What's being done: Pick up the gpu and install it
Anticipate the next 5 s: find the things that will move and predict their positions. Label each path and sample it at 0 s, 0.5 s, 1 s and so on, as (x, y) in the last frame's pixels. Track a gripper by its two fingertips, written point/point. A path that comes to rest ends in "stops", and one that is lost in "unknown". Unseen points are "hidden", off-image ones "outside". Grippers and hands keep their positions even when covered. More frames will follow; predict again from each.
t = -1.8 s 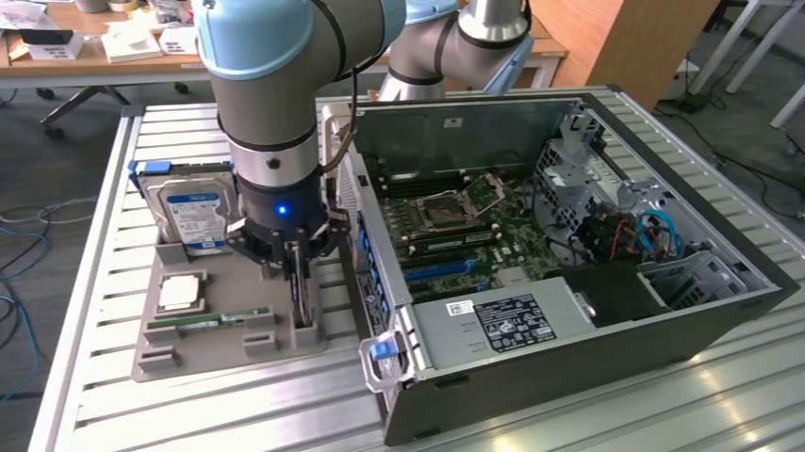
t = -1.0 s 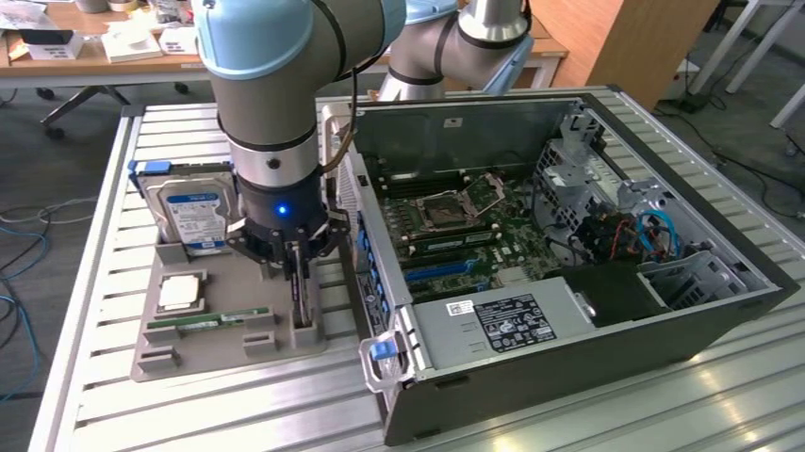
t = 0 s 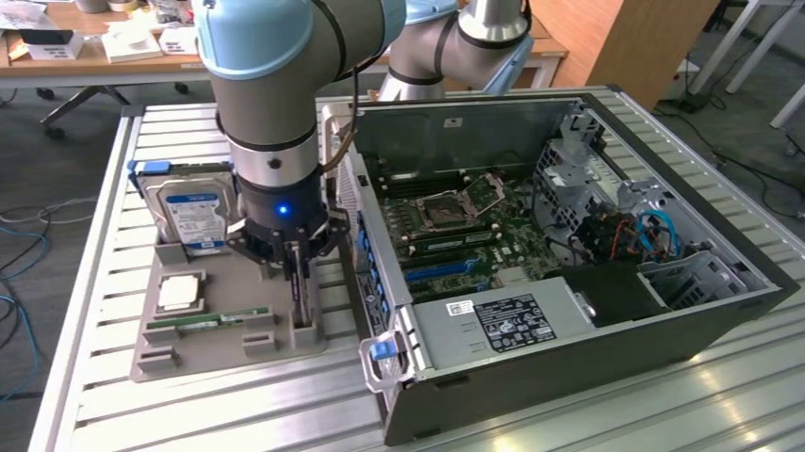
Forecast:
graphics card: (299, 279) (299, 279) (299, 277) (299, 274) (298, 271) (297, 268) (296, 260) (294, 245) (293, 231) (291, 216) (289, 201)
gripper: (306, 269)/(293, 271) (306, 269)/(293, 271) (306, 269)/(293, 271) (305, 268)/(292, 270) (305, 266)/(292, 268) (305, 261)/(292, 263) (305, 257)/(291, 259) (304, 251)/(290, 253) (303, 235)/(288, 237) (300, 211)/(284, 213) (298, 198)/(282, 200)

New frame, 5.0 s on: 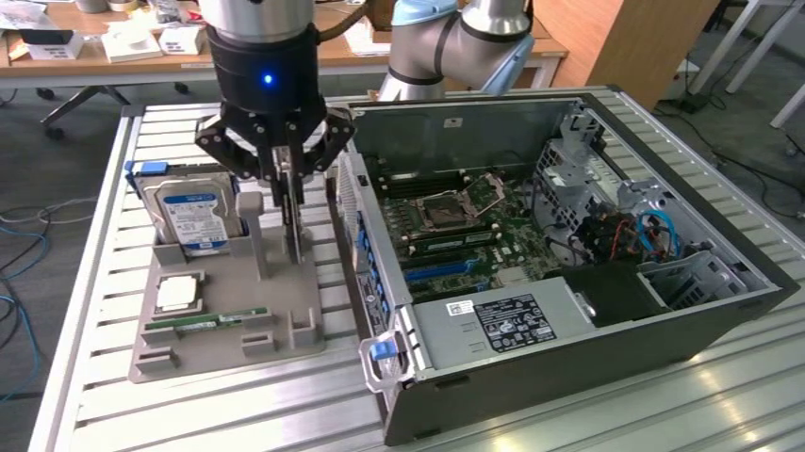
graphics card: (289, 201) (288, 190) (287, 180) (286, 169) (284, 159) (284, 157) (286, 157) (300, 156) (316, 155) (334, 155) (352, 153)
gripper: (298, 198)/(282, 200) (297, 183)/(280, 185) (295, 169)/(278, 170) (294, 160)/(277, 161) (294, 154)/(276, 156) (294, 154)/(276, 155) (295, 154)/(277, 155) (306, 153)/(288, 154) (320, 151)/(303, 153) (336, 150)/(319, 151) (354, 148)/(337, 149)

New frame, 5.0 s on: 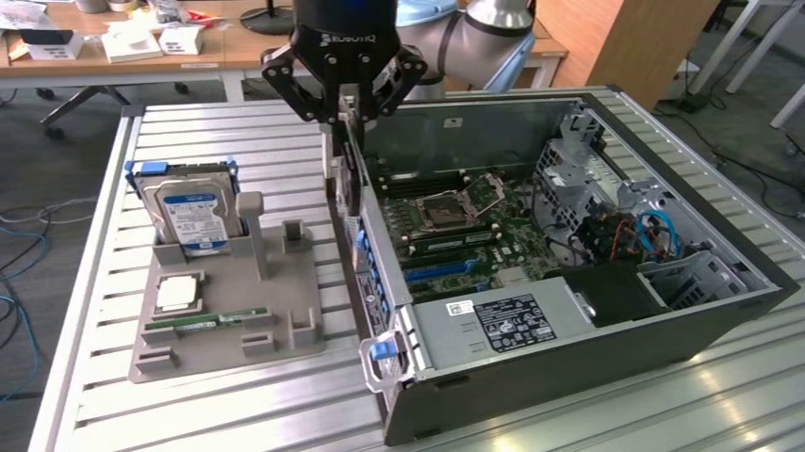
graphics card: (352, 153) (375, 151) (397, 150) (419, 149) (440, 148) (460, 147) (479, 146) (498, 144) (515, 144) (528, 143) (537, 142)
gripper: (354, 148)/(337, 149) (374, 146)/(358, 148) (396, 144)/(380, 145) (417, 142)/(402, 143) (438, 140)/(423, 141) (458, 138)/(444, 140) (478, 137)/(463, 138) (497, 135)/(483, 136) (515, 133)/(502, 134) (533, 132)/(520, 133) (548, 130)/(535, 131)

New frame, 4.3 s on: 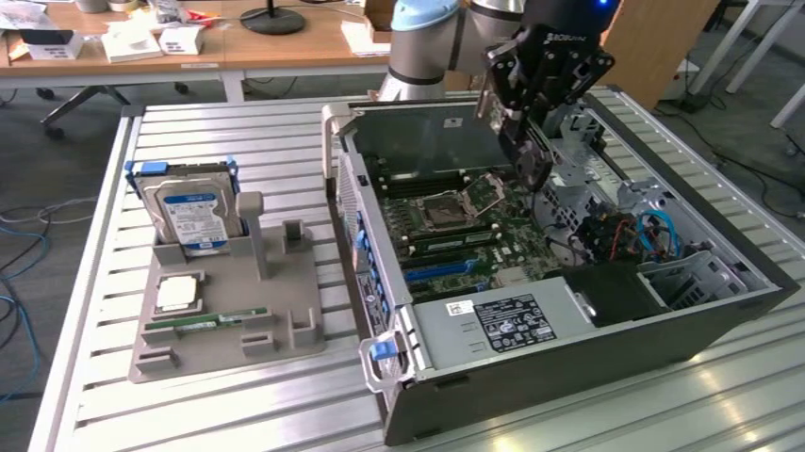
graphics card: (525, 143) (533, 142) (542, 141) (548, 141) (551, 141) (555, 141) (557, 140) (561, 139) stops
gripper: (526, 132)/(512, 133) (543, 131)/(530, 132) (550, 130)/(537, 131) (551, 130)/(538, 131) (554, 129)/(542, 130) (557, 129)/(545, 130) (560, 129)/(548, 130) (564, 128)/(552, 129) stops

